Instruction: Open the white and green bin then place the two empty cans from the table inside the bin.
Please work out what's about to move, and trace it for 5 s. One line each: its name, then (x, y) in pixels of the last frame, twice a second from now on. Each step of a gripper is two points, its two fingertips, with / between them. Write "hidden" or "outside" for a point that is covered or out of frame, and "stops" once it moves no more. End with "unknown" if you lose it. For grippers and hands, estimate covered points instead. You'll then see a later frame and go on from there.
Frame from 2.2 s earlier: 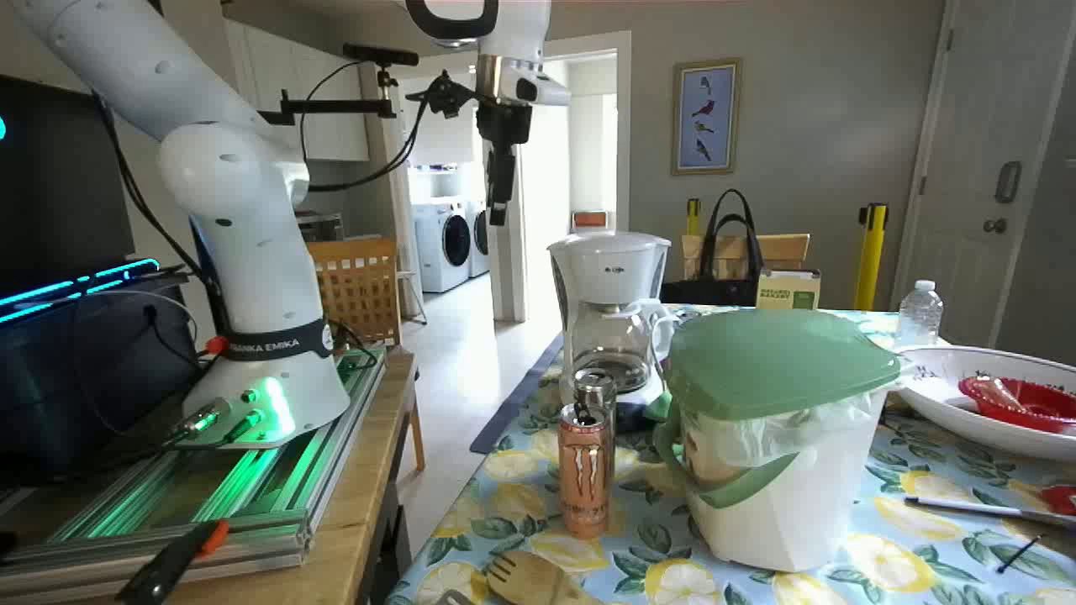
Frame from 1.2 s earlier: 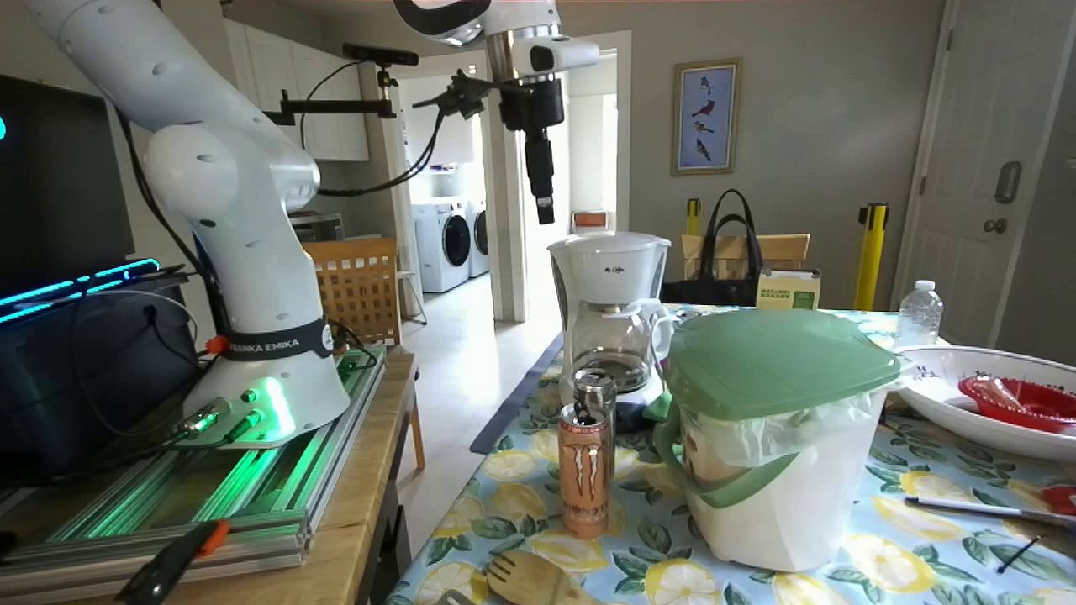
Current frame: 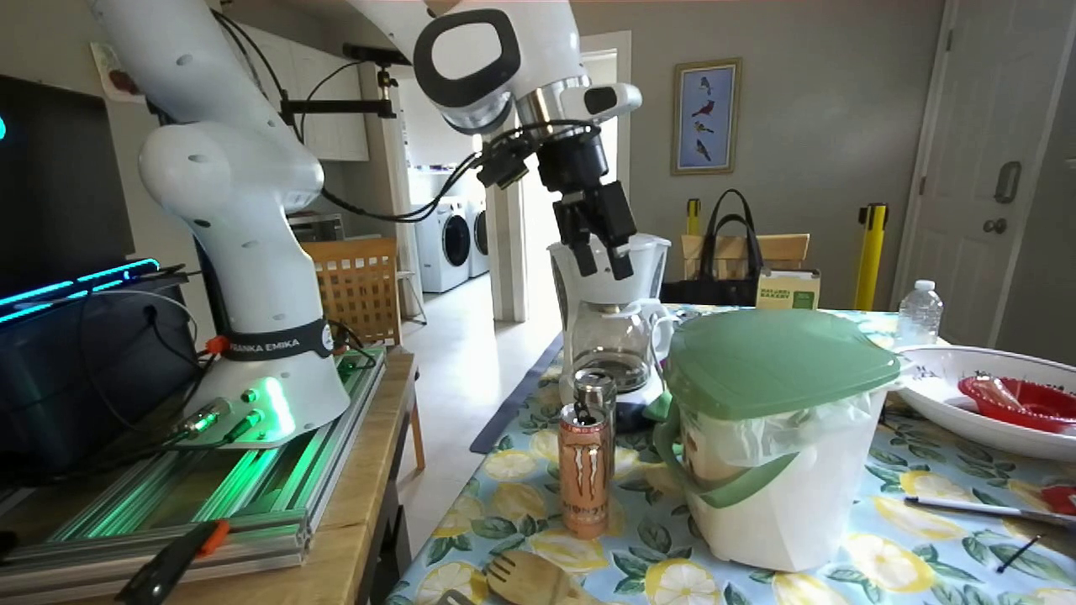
gripper: (624, 277)/(592, 275) (631, 282)/(597, 280) (635, 319)/(594, 321) (667, 309)/(622, 322) (683, 309)/(638, 325) (688, 332)/(643, 346) (697, 344)/(653, 361) (698, 355)/(657, 373) (705, 347)/(666, 366) (707, 345)/(670, 362) (712, 336)/(675, 355)

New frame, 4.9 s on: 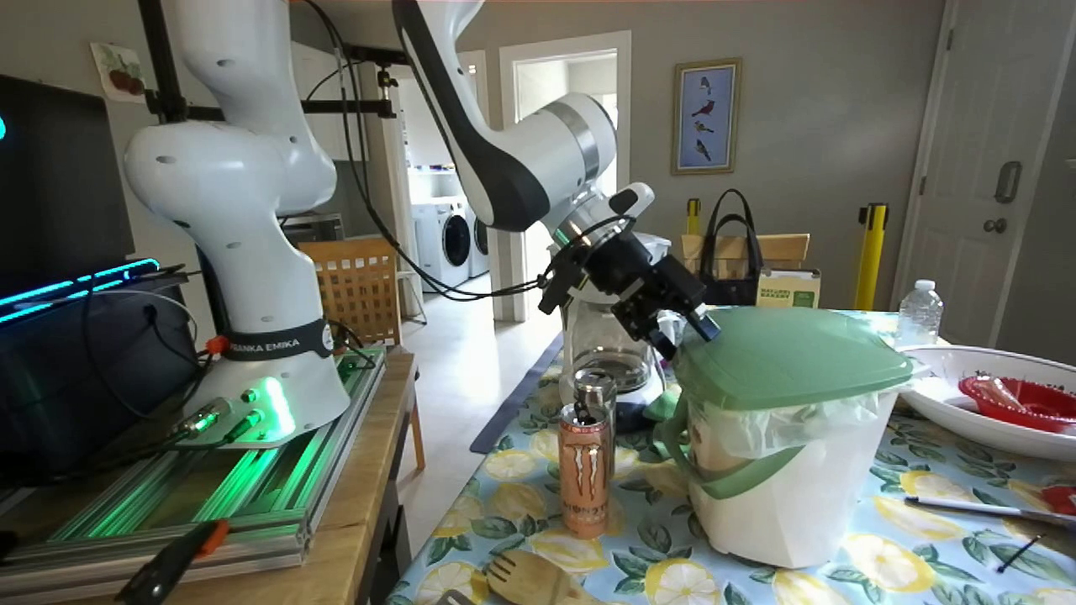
white bin with green lid: (785, 427) (786, 424) (787, 421) (785, 415) (785, 409) (787, 402) (791, 396) (794, 391) (797, 387) (801, 384) (808, 383)
gripper: (711, 337)/(674, 356) (716, 322)/(679, 344) (717, 308)/(680, 332) (725, 278)/(689, 307) (739, 246)/(702, 280) (761, 209)/(721, 253) (791, 174)/(745, 225) (824, 133)/(772, 194) (861, 121)/(801, 189) (897, 120)/(831, 189) (926, 105)/(856, 179)

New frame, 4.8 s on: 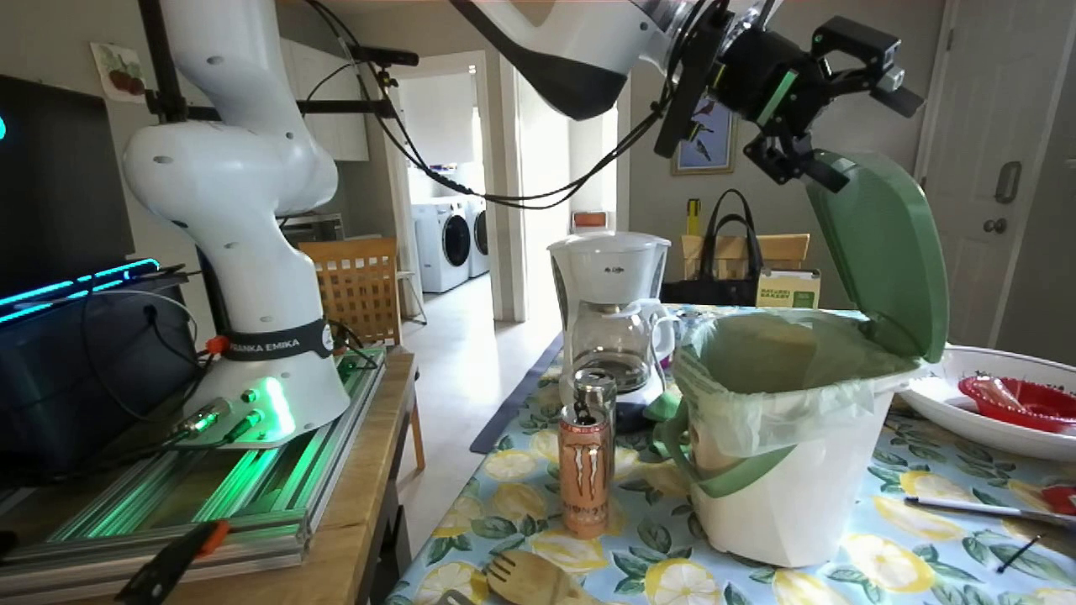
gripper: (915, 112)/(846, 184) (930, 103)/(859, 176) (929, 101)/(859, 174) (935, 91)/(864, 166) (872, 134)/(814, 187) (822, 114)/(775, 166) (723, 179)/(696, 199) (627, 245)/(613, 240) (594, 281)/(578, 271) (606, 330)/(581, 314) (600, 360)/(571, 336)

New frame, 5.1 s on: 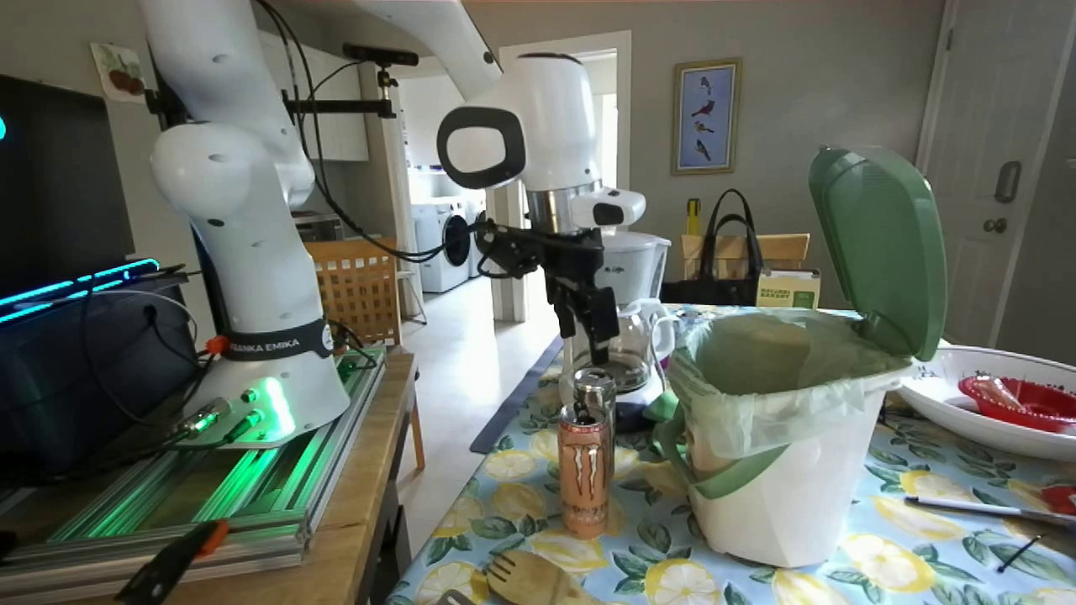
silver can: (595, 427) (595, 427) (595, 427) (595, 427) (595, 427) (597, 424) (604, 412) (607, 363) (630, 313) (661, 304) (692, 295)
gripper: (600, 362)/(570, 338) (607, 382)/(572, 358) (619, 392)/(581, 368) (618, 398)/(590, 381) (621, 396)/(597, 381) (621, 398)/(600, 384) (629, 377)/(607, 365) (631, 325)/(608, 316) (651, 267)/(626, 265) (680, 211)/(653, 216) (719, 199)/(689, 207)

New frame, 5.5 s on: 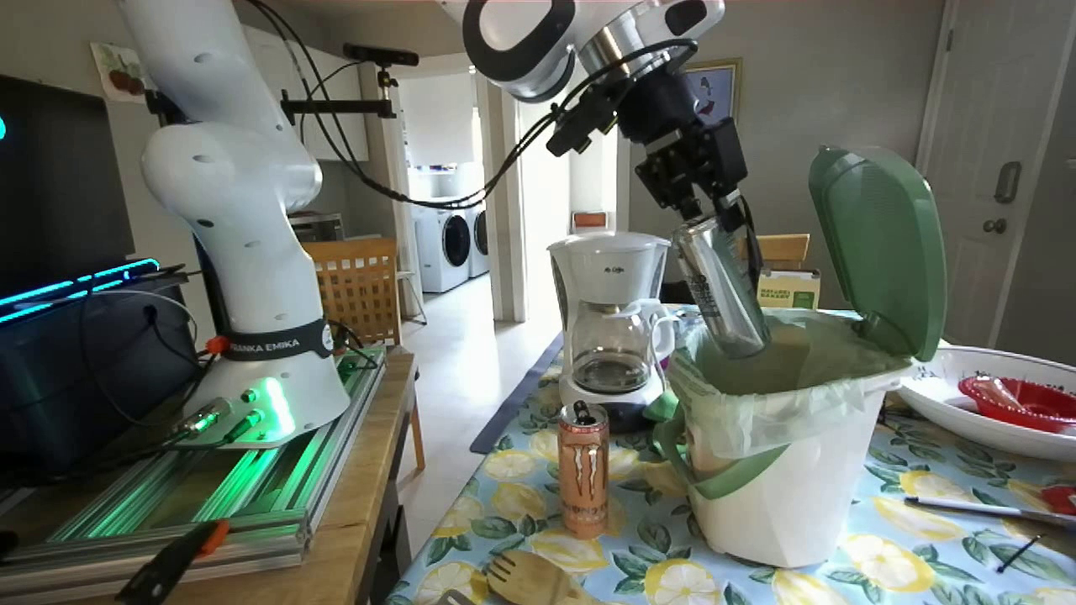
gripper: (736, 228)/(705, 234) (754, 238)/(709, 245) (729, 231)/(683, 235) (648, 251)/(621, 242) (575, 302)/(563, 282) (550, 352)/(542, 328) (571, 395)/(558, 368) (572, 416)/(557, 386) (582, 426)/(562, 397) (587, 436)/(569, 414) (593, 434)/(575, 415)

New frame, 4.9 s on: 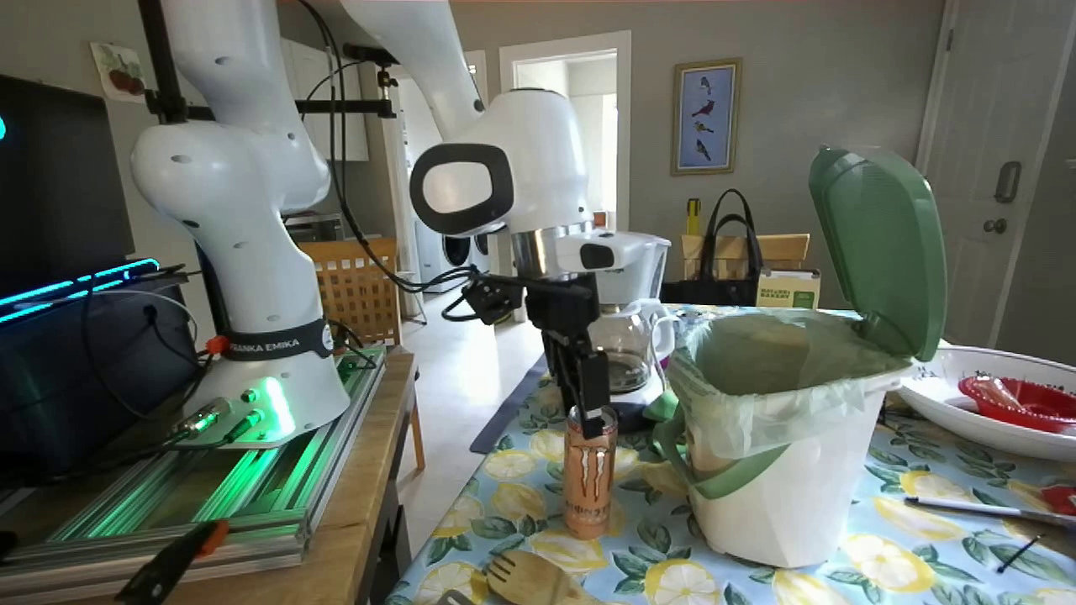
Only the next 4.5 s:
peach Monster can: (588, 472) (595, 463) (598, 449) (597, 429) (599, 396) (611, 354) (628, 306) (662, 265) (711, 256) (742, 287)
gripper: (592, 435)/(574, 416) (596, 429)/(578, 411) (603, 416)/(585, 399) (600, 392)/(582, 375) (600, 358)/(581, 345) (611, 312)/(591, 306) (625, 253)/(602, 254) (654, 205)/(629, 213) (703, 192)/(673, 205) (741, 228)/(706, 237)

